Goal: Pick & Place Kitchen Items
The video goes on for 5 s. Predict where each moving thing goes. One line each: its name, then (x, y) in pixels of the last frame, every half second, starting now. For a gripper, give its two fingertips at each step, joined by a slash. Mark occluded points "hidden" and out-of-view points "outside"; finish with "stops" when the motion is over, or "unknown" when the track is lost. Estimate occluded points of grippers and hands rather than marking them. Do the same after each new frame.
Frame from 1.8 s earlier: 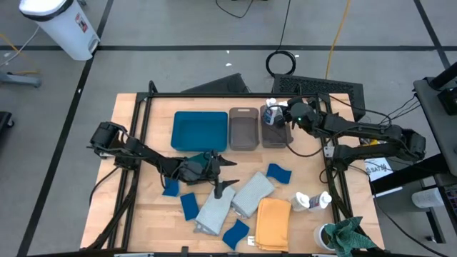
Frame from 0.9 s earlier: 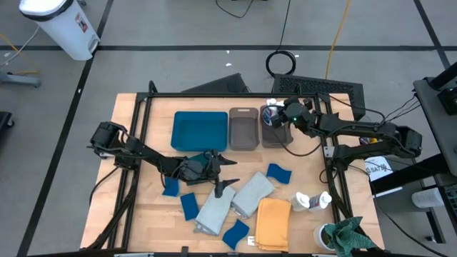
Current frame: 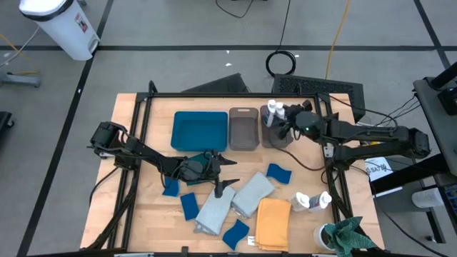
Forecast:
white bottle with blue label: (318, 202) (318, 202) (318, 202) (318, 202) (318, 202) (318, 202) (318, 201) (318, 201) (313, 188) (308, 176) (298, 154)
robot's right gripper: (276, 113)/(283, 106) (280, 113)/(288, 106) (264, 134)/(267, 123) (280, 178)/(282, 163) (319, 195)/(325, 186) (324, 195)/(329, 188) (325, 198)/(330, 192) (330, 199)/(333, 197) (330, 187)/(332, 185) (320, 169)/(322, 166) (309, 144)/(310, 142)

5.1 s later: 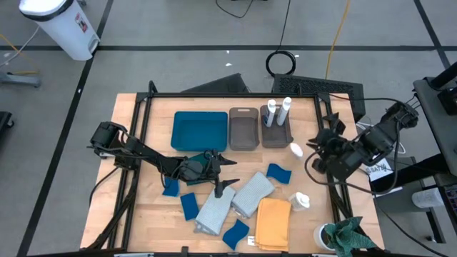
white bottle with blue label: (296, 150) (292, 158) (292, 158) (292, 158) (293, 156) (294, 154) (295, 152) (294, 152) (291, 152) (285, 154) (266, 166)
robot's right gripper: (308, 140)/(309, 139) (299, 141)/(300, 139) (284, 170)/(282, 160) (287, 175)/(283, 167) (288, 177)/(285, 170) (288, 174)/(285, 168) (280, 168)/(277, 160) (284, 166)/(280, 158) (285, 163)/(283, 160) (270, 157)/(269, 154) (256, 170)/(255, 165)

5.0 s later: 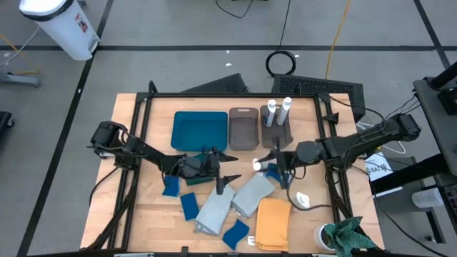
white bottle with blue label: (266, 166) (259, 185) (261, 188) (257, 177) (253, 165) (251, 155) (251, 149) (252, 149) (252, 149) (266, 134) (274, 124)
robot's left gripper: (239, 159)/(242, 175) (242, 164)/(243, 179) (242, 183)/(235, 200) (252, 192)/(244, 208) (254, 190)/(251, 196) (259, 156)/(258, 162) (258, 149)/(259, 155) (259, 148)/(259, 153) (258, 151)/(259, 157) (252, 139)/(257, 156) (251, 140)/(257, 158)
robot's right gripper: (256, 170)/(255, 165) (250, 191)/(248, 186) (252, 195)/(250, 190) (249, 195)/(247, 191) (254, 189)/(251, 184) (262, 150)/(264, 140) (261, 151)/(265, 138) (255, 149)/(256, 140) (252, 151)/(252, 147) (268, 129)/(270, 125) (276, 114)/(280, 111)

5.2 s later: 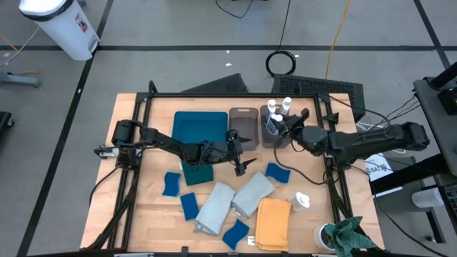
robot's right gripper: (273, 116)/(276, 113) (269, 117)/(272, 115) (267, 119)/(270, 116) (268, 118)/(270, 115) (265, 120)/(271, 115) (265, 122)/(272, 115) (273, 123)/(280, 115) (280, 140)/(285, 129) (296, 183)/(291, 170) (303, 198)/(296, 186) (305, 200)/(297, 188)

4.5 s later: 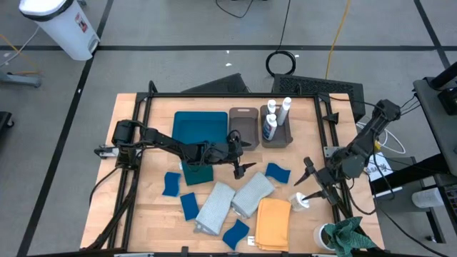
robot's right gripper: (303, 198)/(296, 186) (305, 200)/(297, 188) (305, 204)/(297, 193) (305, 204)/(300, 197) stops

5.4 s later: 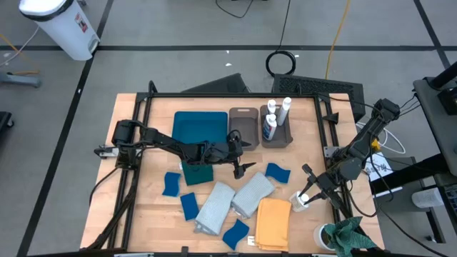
white plastic bottle: (299, 201) (298, 200) (298, 198) (298, 197) (297, 196) (296, 195) (296, 190) (294, 175) (296, 158) (298, 140) (300, 127)
robot's right gripper: (304, 202)/(300, 198) (303, 199)/(300, 195) (304, 197)/(301, 192) (305, 196)/(302, 191) (306, 194)/(303, 189) (308, 192)/(305, 187) (314, 187)/(311, 182) (311, 171)/(310, 165) (311, 153)/(311, 147) (314, 140)/(315, 135) (316, 127)/(318, 122)

